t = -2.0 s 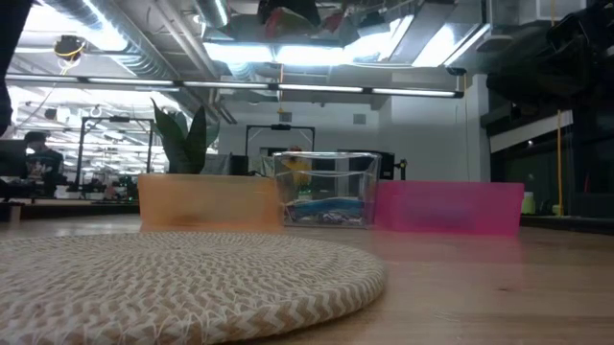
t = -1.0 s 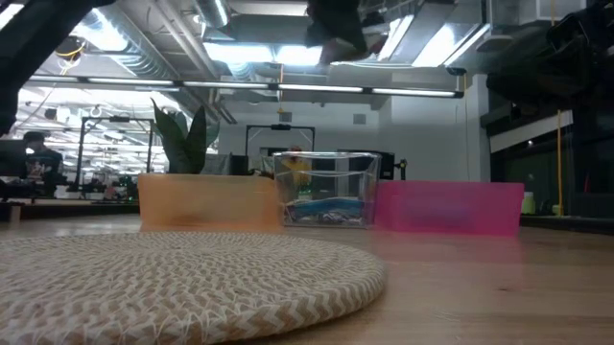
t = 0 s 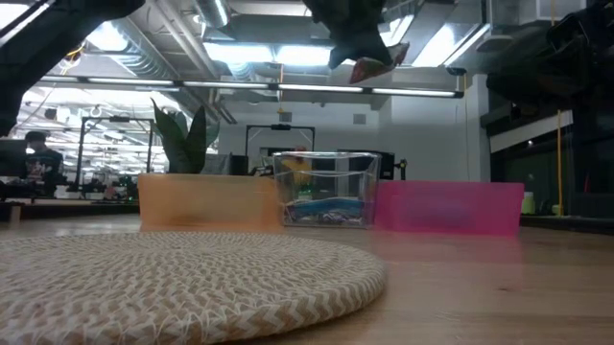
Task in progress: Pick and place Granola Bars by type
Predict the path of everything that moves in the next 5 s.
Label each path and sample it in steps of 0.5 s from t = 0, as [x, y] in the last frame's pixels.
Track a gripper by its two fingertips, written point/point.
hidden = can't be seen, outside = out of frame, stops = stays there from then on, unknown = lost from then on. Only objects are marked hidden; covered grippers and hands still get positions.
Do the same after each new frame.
red-wrapped granola bar: [380, 63] [406, 99] [407, 99] [417, 127] [420, 158] [420, 187] [426, 196] [436, 202] [441, 211] [446, 220] [447, 222]
robot's left gripper: [387, 67]/[390, 64] [416, 98]/[418, 95] [417, 100]/[418, 97] [427, 125]/[429, 123] [426, 158]/[427, 156] [425, 190]/[426, 188] [426, 197]/[429, 195] [425, 188]/[433, 182] [417, 127]/[424, 118] [380, 109]/[385, 99] [326, 85]/[325, 69]

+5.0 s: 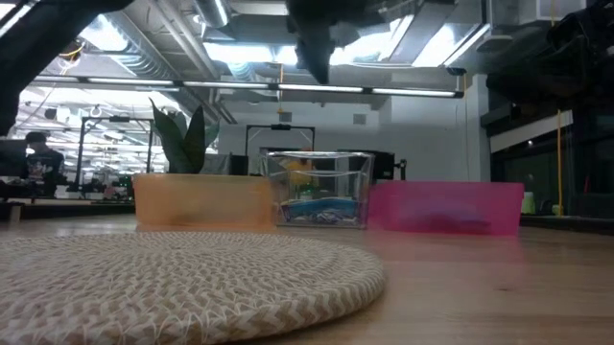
robot's left gripper: [326, 85]/[325, 69] [295, 13]/outside outside outside outside outside outside outside outside outside outside

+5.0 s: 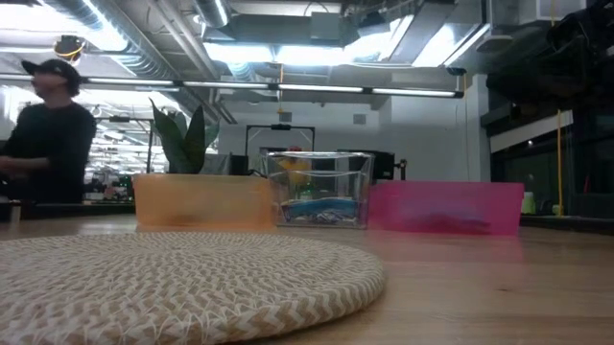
red and yellow granola bar: hidden hidden hidden [104, 21] [207, 15] [272, 11] [296, 26] [313, 45] [336, 67] [378, 97] [408, 125]
robot's left gripper: outside outside outside outside outside [264, 10]/[265, 2] [293, 40]/[295, 34] [325, 46]/[328, 41] [339, 80]/[342, 76] [397, 91]/[400, 87] [418, 135]/[422, 132]

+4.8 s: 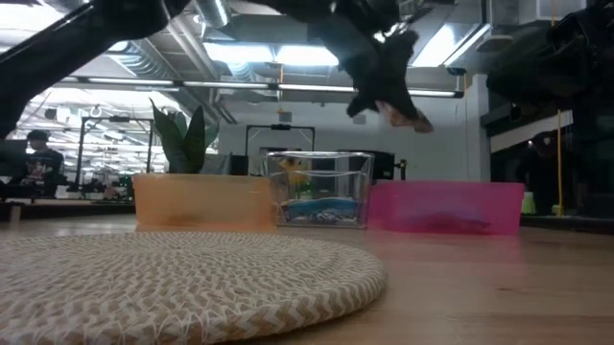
red and yellow granola bar: [404, 116] [415, 139] [425, 165] [429, 200] [432, 205] [435, 209] [437, 214] stops
robot's left gripper: [412, 121]/[416, 118] [434, 134]/[437, 131] [432, 166]/[435, 164] [426, 194]/[433, 191] [418, 170]/[425, 162] [367, 39]/[371, 24] outside outside [180, 70]/[173, 58] [173, 118]/[165, 113] [163, 80]/[148, 75]

